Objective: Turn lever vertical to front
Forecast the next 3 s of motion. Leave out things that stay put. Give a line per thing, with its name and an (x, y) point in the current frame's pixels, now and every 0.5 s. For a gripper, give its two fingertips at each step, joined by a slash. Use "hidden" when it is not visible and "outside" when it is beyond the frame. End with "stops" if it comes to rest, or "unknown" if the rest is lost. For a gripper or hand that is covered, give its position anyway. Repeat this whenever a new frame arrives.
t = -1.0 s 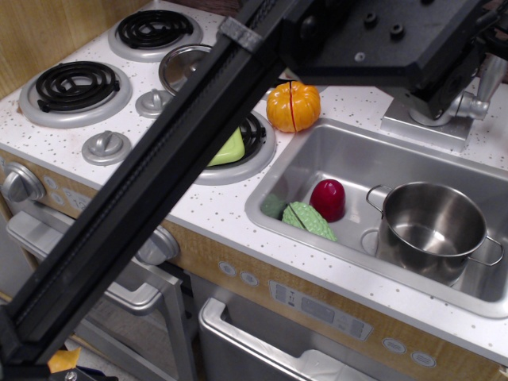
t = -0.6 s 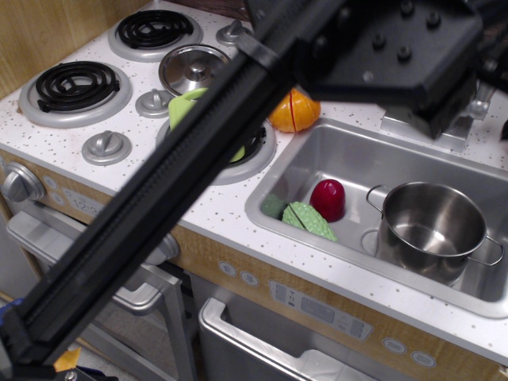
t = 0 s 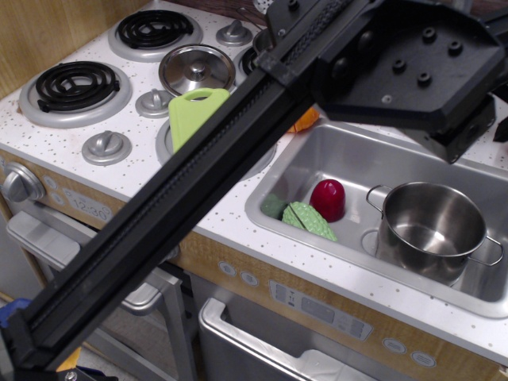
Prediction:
black robot gripper: (494, 141)/(506, 152) (495, 123)/(506, 135) outside outside (470, 92)/(497, 103) (463, 99)/(491, 112) (457, 113)/(485, 126)

